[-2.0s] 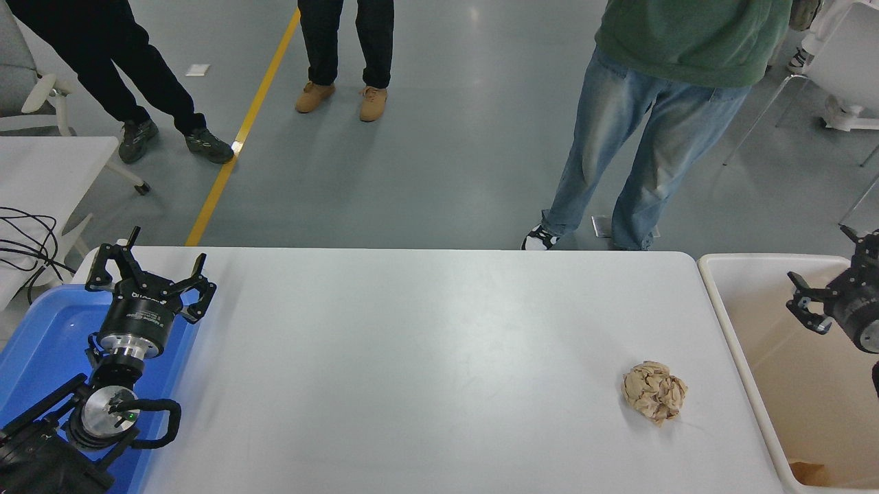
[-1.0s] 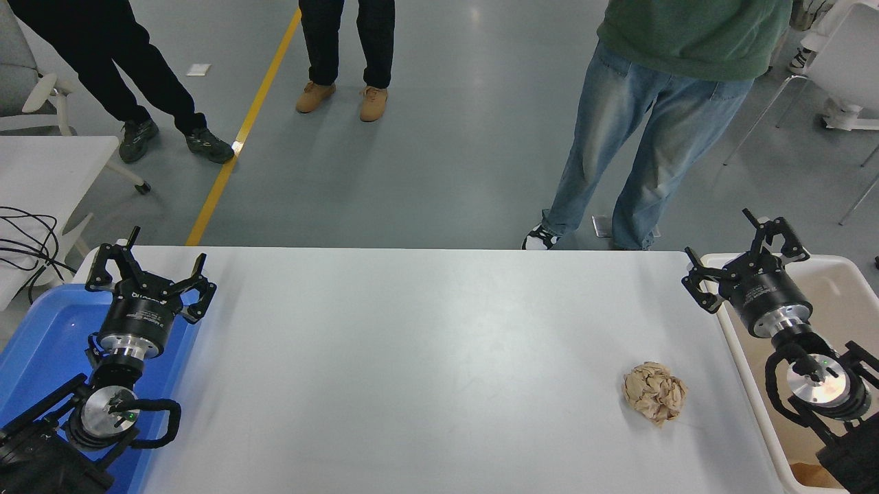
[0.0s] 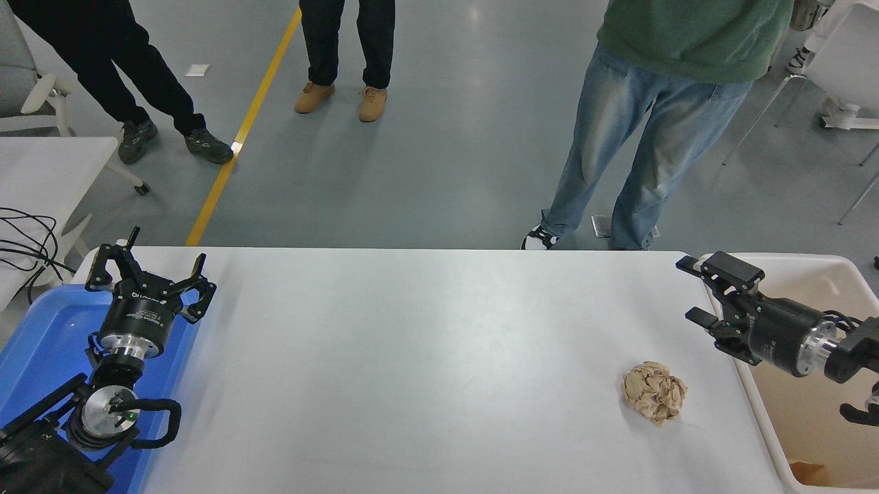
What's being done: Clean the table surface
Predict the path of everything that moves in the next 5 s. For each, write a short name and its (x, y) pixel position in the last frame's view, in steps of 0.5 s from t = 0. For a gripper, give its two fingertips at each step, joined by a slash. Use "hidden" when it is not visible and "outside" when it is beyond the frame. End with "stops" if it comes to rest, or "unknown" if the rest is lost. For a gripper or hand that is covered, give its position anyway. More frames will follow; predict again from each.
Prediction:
crumpled brown paper ball: (654, 392) (654, 392) (654, 392) (654, 392) (654, 392) (654, 392) (654, 392) (654, 392) (649, 392) (643, 391) (636, 388)
robot's right gripper: (677, 264)/(686, 308) (656, 319)/(688, 345) (653, 350)/(694, 353) (630, 358)/(671, 352) (619, 364)/(660, 354) (626, 372)/(668, 360) (632, 386)/(674, 372) (629, 391)/(671, 377) (620, 395)/(661, 381) (613, 399)/(654, 386) (606, 398)/(646, 384)

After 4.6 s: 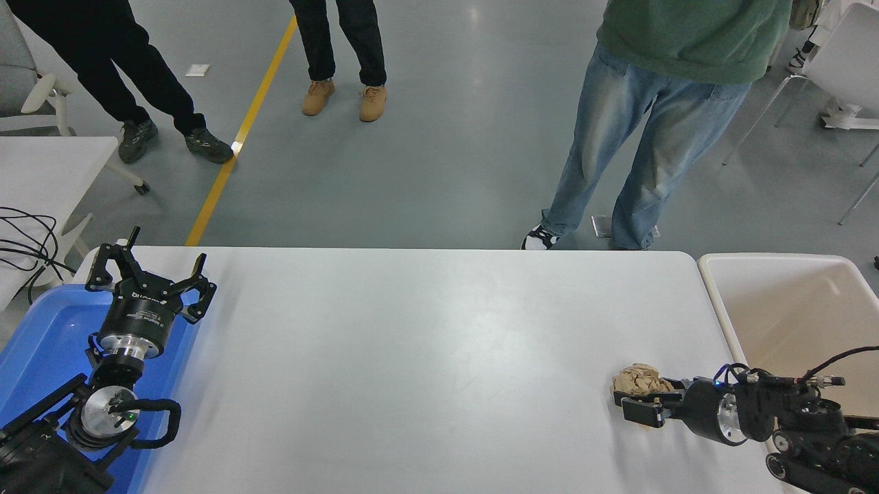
crumpled brown paper ball: (641, 391) (635, 387) (628, 384) (626, 380) (633, 362) (683, 327) (755, 275) (814, 243) (863, 227) (867, 255) (869, 295)
robot's right gripper: (611, 400)/(652, 386) (604, 396)/(644, 383) (603, 391)/(622, 384) (612, 388)/(612, 388) (616, 366)/(616, 366) (661, 333)/(661, 333) (736, 278)/(736, 278) (794, 237)/(794, 237) (850, 220)/(850, 220) (852, 247)/(852, 247) (863, 291)/(863, 291)

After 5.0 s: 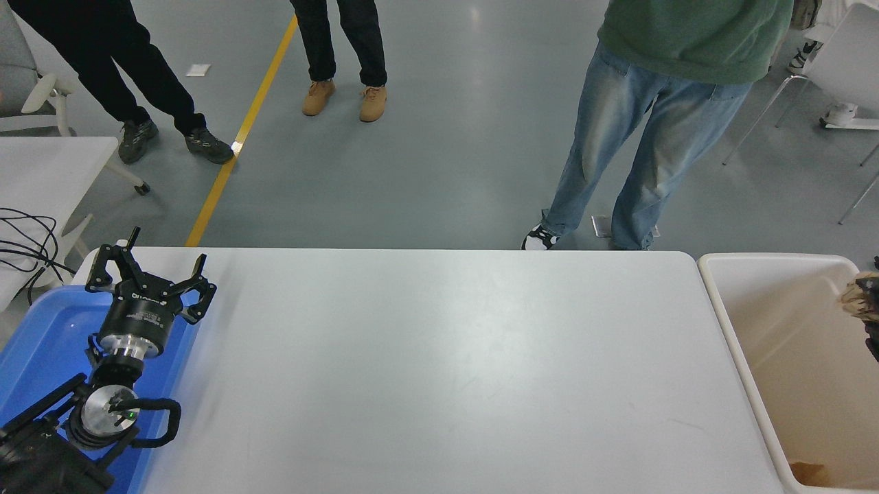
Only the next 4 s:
crumpled brown paper ball: (869, 298) (844, 343) (840, 354) (771, 368) hidden hidden hidden hidden hidden
robot's right gripper: (862, 294)/(862, 294) (831, 340)/(831, 340) (835, 323)/(840, 373) (833, 323)/(840, 372) (835, 318)/(839, 368) (850, 257)/(828, 305) (820, 226)/(781, 270) (770, 225)/(720, 259) (743, 222)/(689, 250)

